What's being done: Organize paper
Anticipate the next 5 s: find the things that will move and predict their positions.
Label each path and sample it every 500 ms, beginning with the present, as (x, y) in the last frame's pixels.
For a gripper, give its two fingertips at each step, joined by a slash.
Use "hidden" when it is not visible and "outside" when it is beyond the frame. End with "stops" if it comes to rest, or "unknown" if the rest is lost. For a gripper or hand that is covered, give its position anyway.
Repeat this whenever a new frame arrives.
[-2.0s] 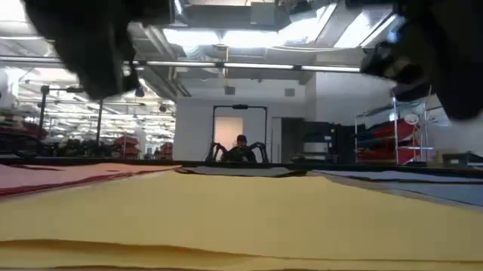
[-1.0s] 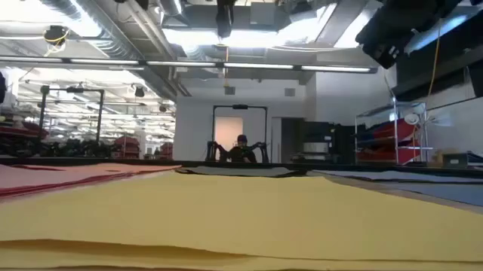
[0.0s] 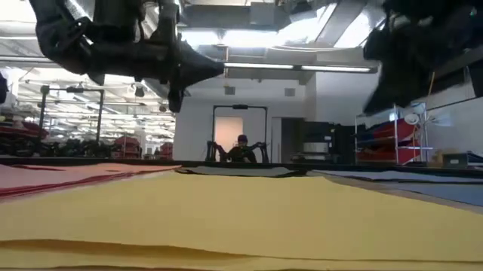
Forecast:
blue paper sheet: (404, 176) (404, 176) (404, 176) (404, 176) (409, 168) (427, 161) (449, 170) (453, 190) (456, 191) stops
left gripper: (224, 70)/(224, 66) (220, 78)/(220, 75) (218, 85)/(218, 82) (217, 90)/(217, 87) (217, 89)/(217, 86) stops
right gripper: (364, 113)/(370, 114) (379, 163)/(387, 164) (378, 174)/(390, 174) (380, 179)/(391, 180) (397, 157)/(402, 158) (441, 129)/(445, 130) (471, 127)/(472, 129) (481, 154)/(481, 156) outside outside outside

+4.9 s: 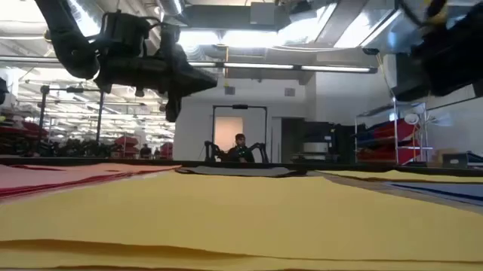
left gripper: (218, 84)/(218, 81) (216, 88)/(216, 85) (214, 90)/(214, 87) (214, 91)/(214, 88) (215, 93)/(215, 89) (215, 95)/(215, 91) (215, 96)/(215, 92) (215, 97)/(215, 93) (214, 100)/(214, 96) stops

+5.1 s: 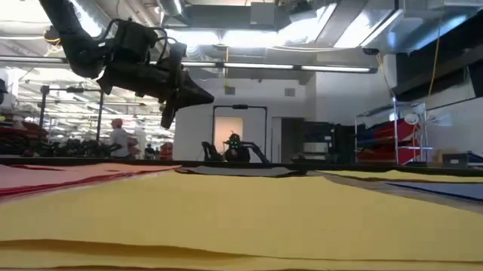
yellow paper sheet: (402, 176) (402, 176) (402, 176) (402, 176) (402, 176) (402, 176) (402, 176) (402, 176) (402, 176) (389, 153) (376, 129)
left gripper: (214, 101)/(214, 98) (215, 95)/(216, 91) (217, 88)/(217, 85) (218, 78)/(218, 75) (219, 73)/(219, 69) (218, 85)/(218, 81) (216, 97)/(217, 93) (215, 100)/(215, 96) (214, 102)/(214, 99) (222, 83)/(222, 80) (230, 65)/(230, 61)
right gripper: outside outside outside (303, 102)/(310, 103) (351, 129)/(356, 129) (379, 146)/(386, 145) (377, 159)/(385, 160) (371, 174)/(383, 177) (370, 179)/(376, 179) (344, 125)/(351, 126) (318, 71)/(326, 72)

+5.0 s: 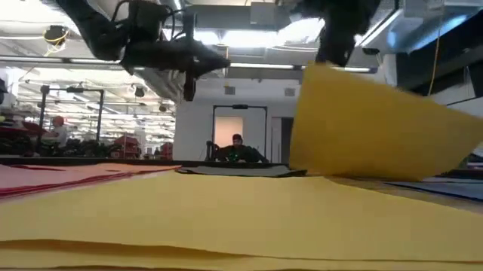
yellow paper sheet: (376, 129) (355, 104) (326, 100) (301, 108) (290, 121) (280, 125) (272, 138) (262, 173) (253, 208) stops
left gripper: (230, 65)/(230, 61) (228, 72)/(228, 69) (225, 79)/(225, 76) (223, 83)/(223, 79) (223, 85)/(223, 82) (222, 86)/(222, 83) (220, 88)/(220, 85) (219, 90)/(219, 87) (218, 93)/(219, 89) (216, 94)/(216, 91) (213, 97)/(214, 93)
right gripper: (318, 71)/(326, 72) (306, 30)/(312, 32) outside outside outside (187, 11)/(195, 13) outside outside (296, 79)/(301, 80) (342, 116)/(348, 116) (382, 151)/(388, 151)

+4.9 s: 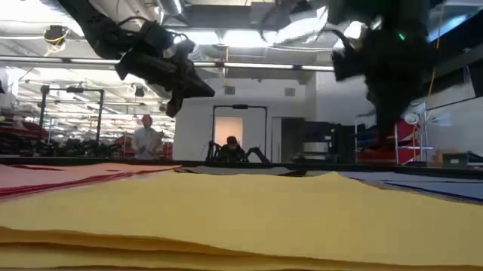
blue paper sheet: (408, 177) (408, 177) (408, 177) (408, 177) (408, 177) (408, 177) (408, 176) (428, 150) (435, 161) (438, 184) (445, 189)
left gripper: (214, 96)/(214, 92) (210, 100)/(211, 97) (210, 102)/(211, 98) (209, 103)/(210, 99) (208, 106)/(209, 102) (206, 108)/(208, 105) stops
right gripper: (380, 145)/(385, 145) (389, 172)/(396, 172) (394, 181)/(400, 181) (395, 181)/(402, 181) (379, 181)/(386, 181) (362, 181)/(369, 181) (357, 179)/(363, 179) (389, 124)/(394, 124) (435, 130)/(438, 130) (481, 154)/(481, 154) (481, 151)/(481, 151)

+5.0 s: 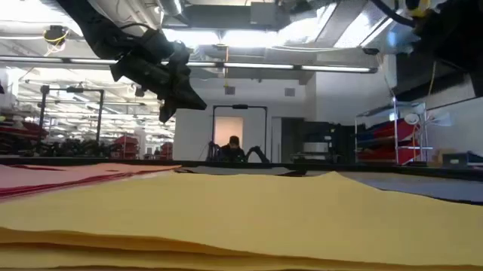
left gripper: (205, 109)/(207, 105) (205, 109)/(207, 105) (205, 109)/(207, 105) (205, 110)/(206, 106) (203, 112)/(205, 108) (203, 112)/(205, 108) (203, 112)/(205, 108) (203, 112)/(204, 109) (202, 112)/(204, 109) (202, 110)/(204, 107) (164, 133)/(168, 131)
right gripper: (481, 151)/(481, 151) (481, 147)/(481, 147) (420, 149)/(425, 148) (373, 165)/(379, 164) (367, 178)/(375, 178) (380, 181)/(390, 181) (355, 157)/(362, 157) (364, 171)/(374, 172) (379, 184)/(389, 185) (372, 174)/(381, 175) (345, 166)/(354, 167)

